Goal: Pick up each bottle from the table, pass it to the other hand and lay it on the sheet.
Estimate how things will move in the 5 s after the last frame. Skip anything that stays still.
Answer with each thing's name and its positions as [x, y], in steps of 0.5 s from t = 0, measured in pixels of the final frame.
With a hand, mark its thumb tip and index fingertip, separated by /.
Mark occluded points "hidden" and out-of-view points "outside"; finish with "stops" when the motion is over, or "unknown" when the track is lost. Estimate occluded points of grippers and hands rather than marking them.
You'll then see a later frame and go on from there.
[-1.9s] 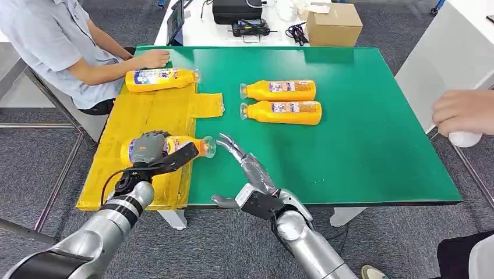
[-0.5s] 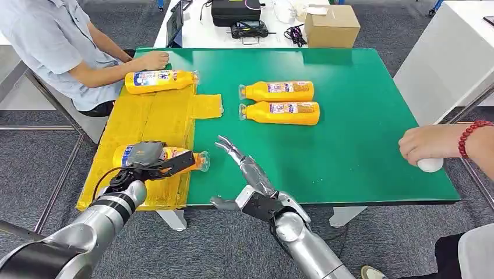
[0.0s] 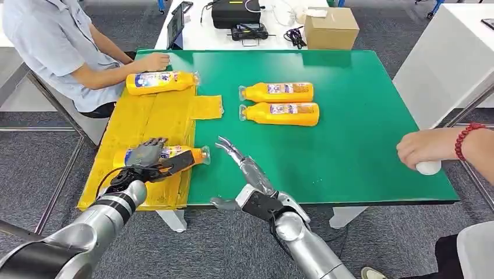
orange juice bottle: [283, 113] [283, 113] [283, 113] [283, 113] [283, 113] [283, 113] [283, 113] [283, 113] [283, 113] [283, 113] [284, 122]
white rounded object: [428, 162] [458, 149] [493, 151] hidden hidden hidden hidden hidden hidden hidden hidden
left robot hand: [171, 164]/[166, 139] [173, 164]/[168, 139] [174, 164]/[169, 138] [181, 163]/[176, 138] [187, 163]/[182, 135] [190, 162]/[186, 132] [194, 162]/[190, 131] [196, 161]/[192, 128] [196, 160]/[190, 124] [193, 165]/[187, 124] [191, 174]/[180, 130]
right robot hand: [210, 200]/[215, 144] [211, 196]/[217, 139] [213, 194]/[218, 139] [215, 195]/[221, 140] [217, 196]/[224, 143] [217, 197]/[225, 144] [218, 199]/[227, 146] [220, 201]/[229, 149] [222, 202]/[232, 150] [228, 199]/[241, 147] [244, 193]/[266, 145]
seated person's left-side hand: [163, 55]/[170, 58] [163, 55]/[170, 58] [164, 55]/[171, 58] [164, 54]/[171, 57] [163, 52]/[170, 55] [163, 52]/[170, 55] [163, 52]/[170, 55] [163, 52]/[170, 55] [153, 41]/[160, 43] [171, 47]/[179, 50] [224, 95]/[235, 103]
seated person's right-side hand: outside outside outside outside outside outside outside outside outside [133, 51]/[142, 47] [147, 64]/[158, 58]
human hand with red bracelet: [408, 153]/[398, 148] [434, 136]/[425, 130] [472, 135]/[463, 126] outside outside outside outside outside outside outside outside

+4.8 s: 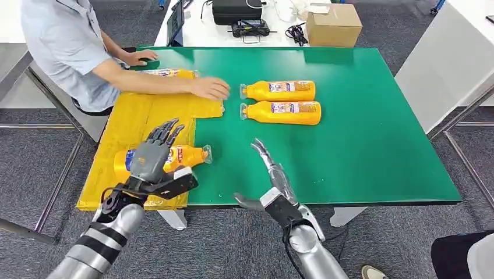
orange juice bottle: [161, 158] [161, 158] [161, 158] [161, 158] [156, 138] [155, 105] [155, 99] stops
orange juice bottle: [283, 113] [285, 137] [288, 162] [287, 163] [286, 163] [286, 163] [286, 163] [286, 162] [286, 160] [284, 158] [280, 152]
left robot hand: [191, 170]/[184, 126] [191, 180]/[174, 137] [191, 189]/[164, 149] [204, 191]/[175, 150] [211, 190]/[180, 148] [215, 188]/[185, 146] [218, 187]/[189, 146] [220, 185]/[191, 144] [222, 183]/[193, 141] [223, 181]/[194, 141] [223, 178]/[194, 144]
right robot hand: [235, 195]/[252, 144] [257, 191]/[286, 147] [280, 187]/[321, 150] [286, 200]/[315, 155] [287, 196]/[314, 151] [284, 189]/[310, 147] [283, 184]/[307, 143] [283, 179]/[304, 142] [283, 173]/[301, 140] [284, 170]/[298, 140] [284, 170]/[295, 141]
seated person's left-side hand: [218, 81]/[229, 87] [233, 117]/[244, 126] [249, 153]/[259, 164] [180, 147]/[179, 169] [157, 113]/[156, 127] [145, 51]/[150, 56] [164, 48]/[170, 51] [169, 50]/[175, 53] stops

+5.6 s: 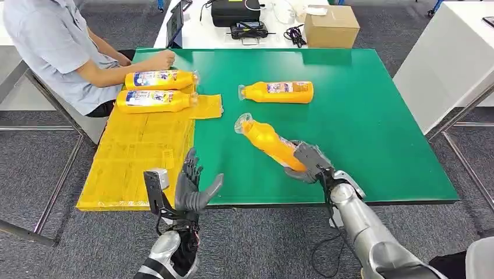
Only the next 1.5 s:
orange juice bottle: [275, 146] [269, 146] [255, 145] [242, 148]
right robot hand: [285, 170]/[292, 142] [279, 170]/[287, 141] [267, 169]/[274, 139] [255, 171]/[261, 139]

